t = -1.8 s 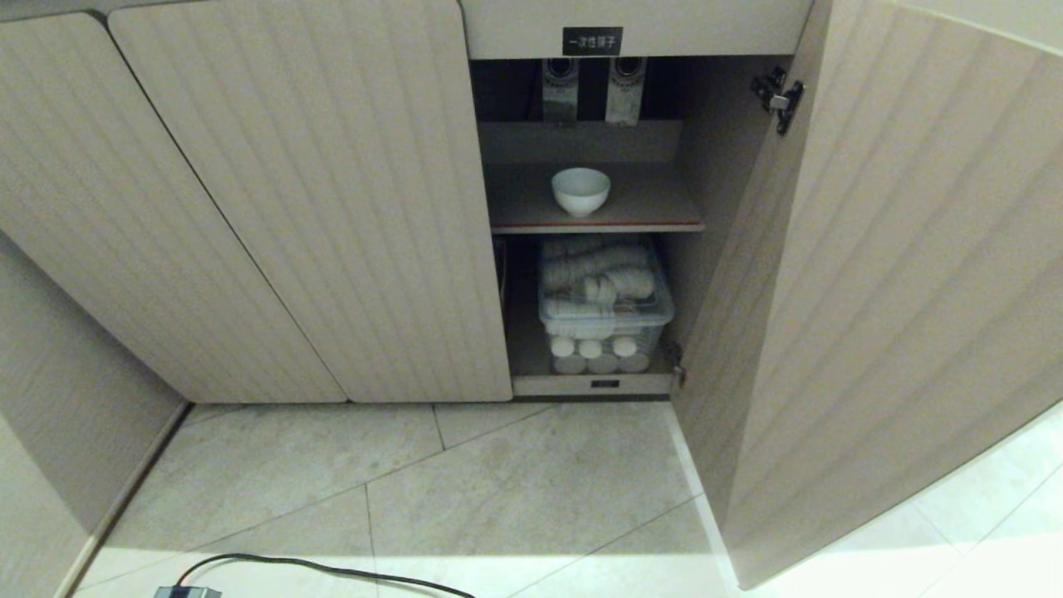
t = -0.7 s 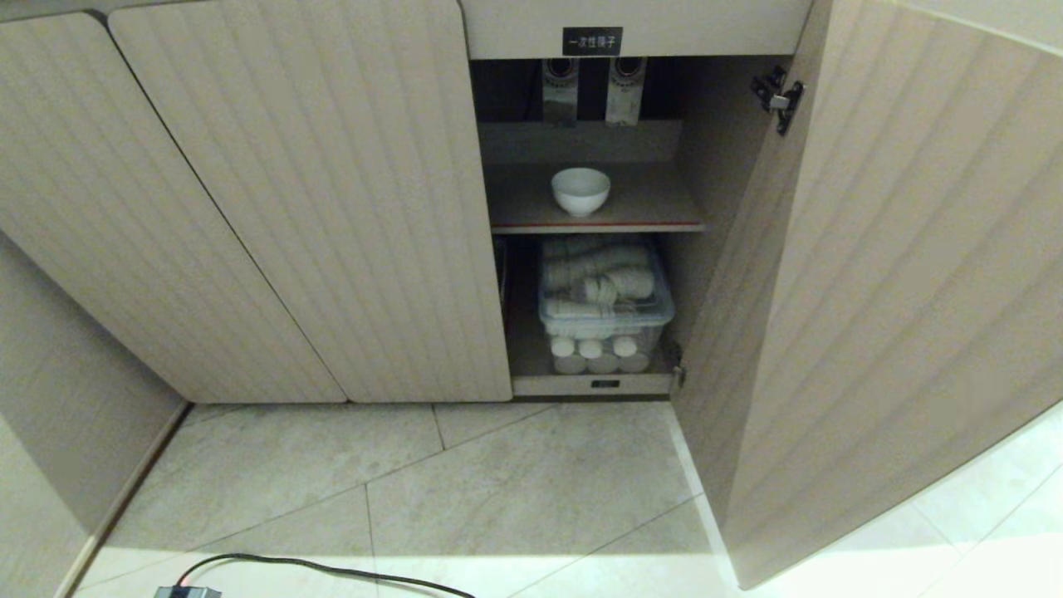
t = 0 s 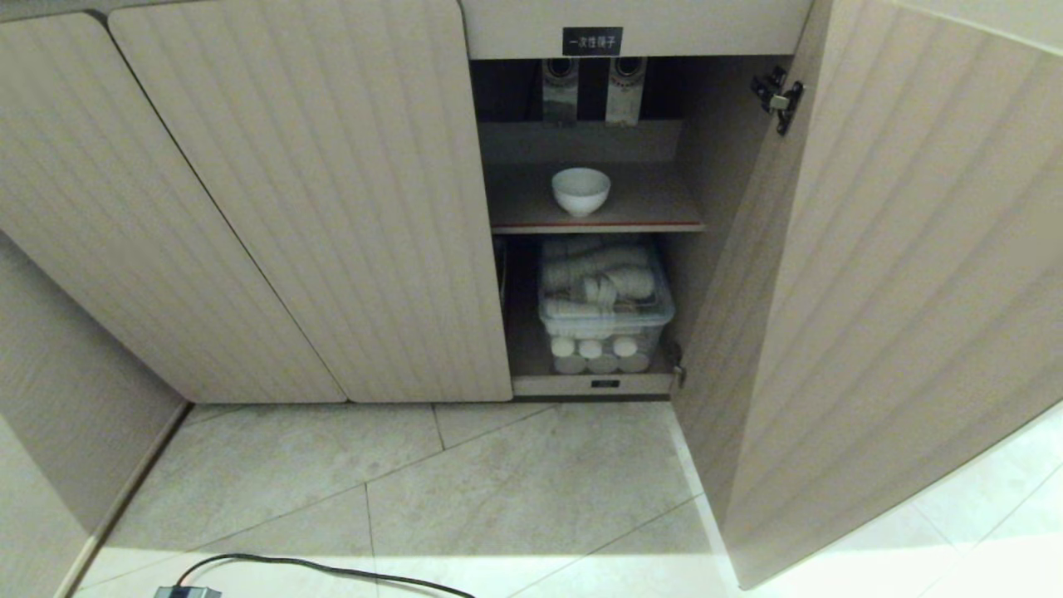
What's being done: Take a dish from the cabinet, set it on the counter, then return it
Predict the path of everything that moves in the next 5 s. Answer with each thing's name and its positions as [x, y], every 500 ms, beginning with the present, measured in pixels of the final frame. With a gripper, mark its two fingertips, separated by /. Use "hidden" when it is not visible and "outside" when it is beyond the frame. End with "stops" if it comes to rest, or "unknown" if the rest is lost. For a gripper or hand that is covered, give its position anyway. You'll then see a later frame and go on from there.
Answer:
white bowl: [580, 191] [602, 191] [628, 191] [654, 191] [658, 191] [659, 194] [666, 212] [674, 230] [694, 271] [711, 307] [716, 316]

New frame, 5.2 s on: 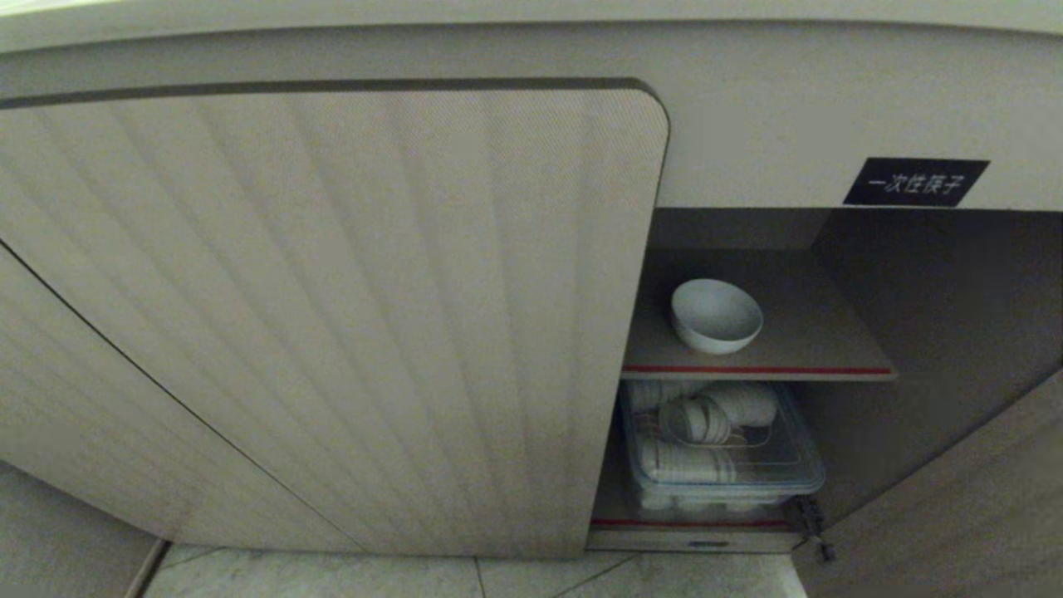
white bowl: [716, 316] [716, 316] [716, 316] [716, 316] [738, 316] [771, 318] [782, 319] stops

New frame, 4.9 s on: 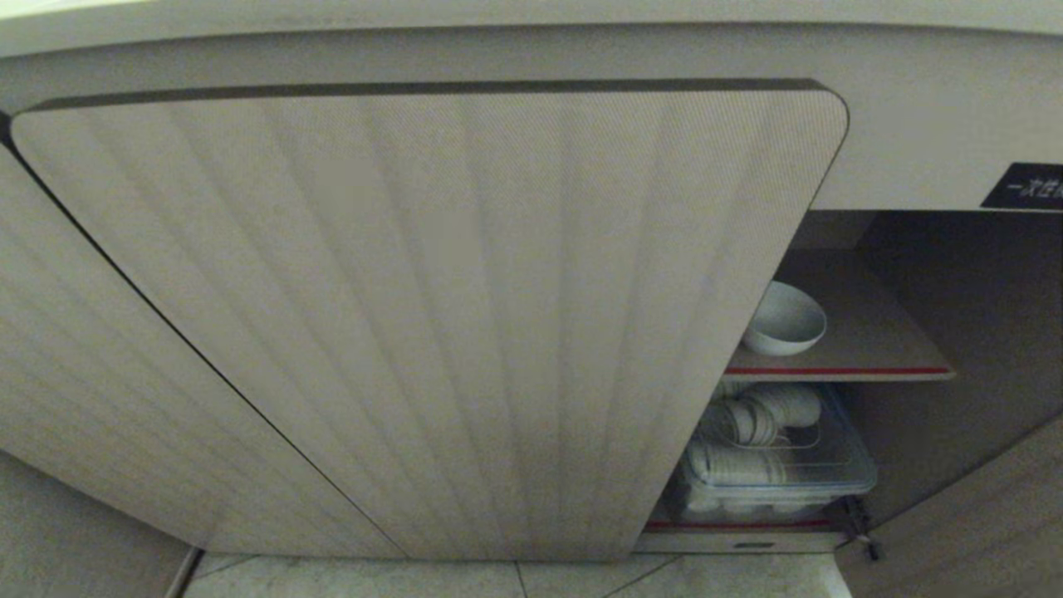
robot's right gripper: outside outside outside outside outside [953, 494]/[956, 492] [867, 430]/[869, 429] [854, 402]/[857, 401] [846, 374]/[849, 373] [843, 363]/[845, 362] [823, 356]/[854, 351]

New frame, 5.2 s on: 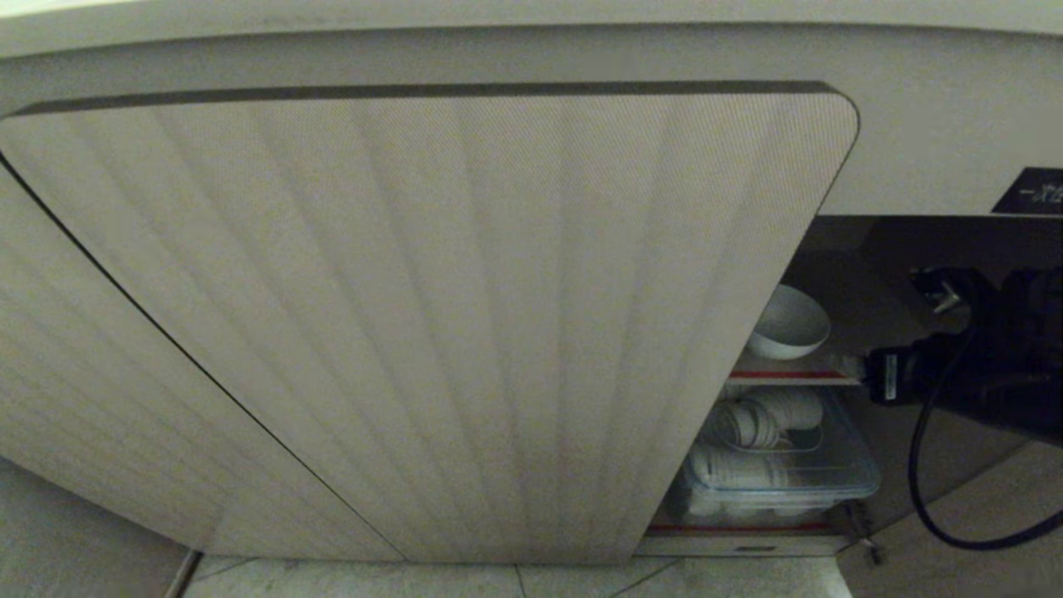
robot's right gripper: [814, 350]/[858, 344] [802, 346]/[863, 340] [798, 347]/[866, 341] [795, 339]/[866, 333] [793, 327]/[864, 325] [787, 318]/[857, 318] [780, 317]/[848, 318] [775, 318]/[842, 319] [769, 317]/[836, 318] [767, 318]/[833, 320] [760, 322]/[826, 323]

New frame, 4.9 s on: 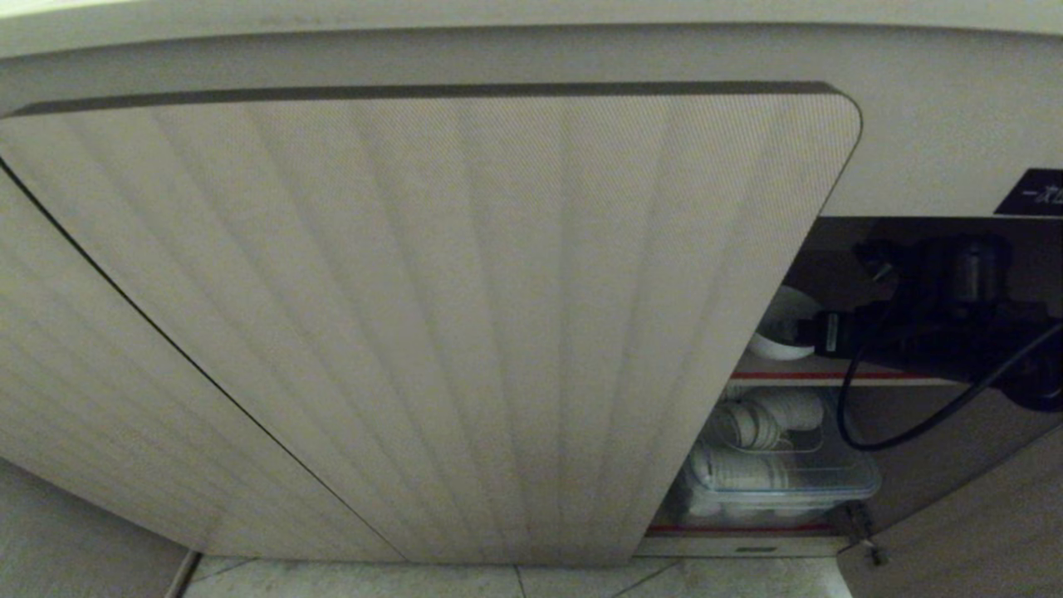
robot's right gripper: [762, 321]/[828, 323] [758, 320]/[824, 321] [761, 314]/[828, 316] [759, 315]/[826, 317] [757, 310]/[823, 312] [755, 310]/[821, 311] [756, 312]/[822, 313] [758, 312]/[820, 314] [780, 313]/[797, 313] [785, 313]/[793, 313] [788, 317]/[796, 317]

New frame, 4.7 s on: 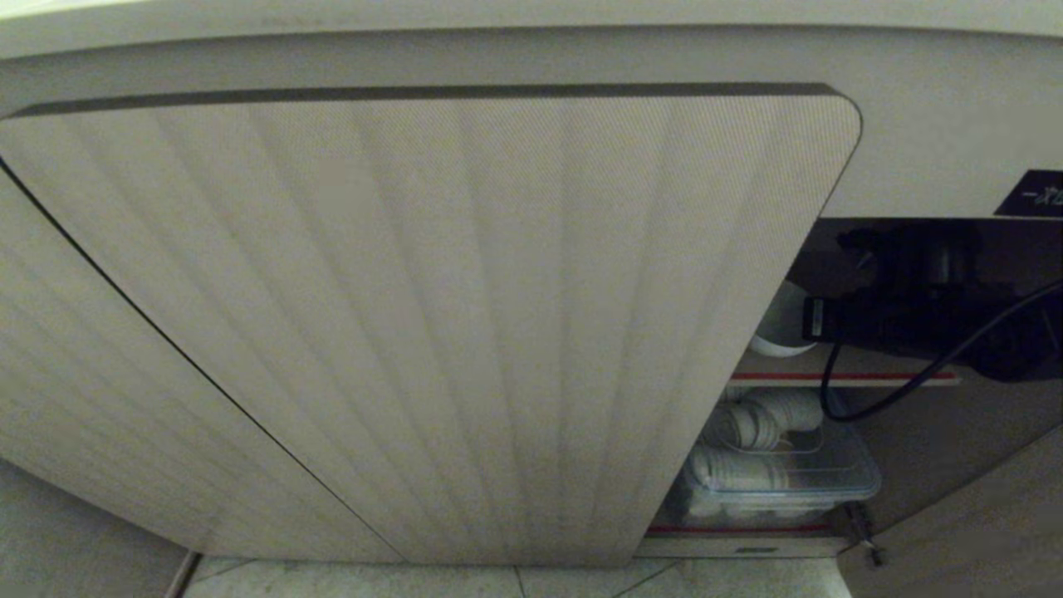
white bowl: [779, 316] [782, 316] [785, 317] [788, 316] [792, 309] [799, 307] [812, 314] [829, 326] [847, 343] [862, 371] [878, 409]
robot's right gripper: [786, 314]/[793, 314] [792, 319]/[799, 319] [796, 310]/[802, 310] [800, 301]/[807, 301] [803, 294]/[810, 294] [813, 292]/[820, 292] [826, 304]/[833, 305] [845, 316]/[852, 318] [865, 332]/[872, 334] [878, 361]/[886, 364] [894, 404]/[902, 406]

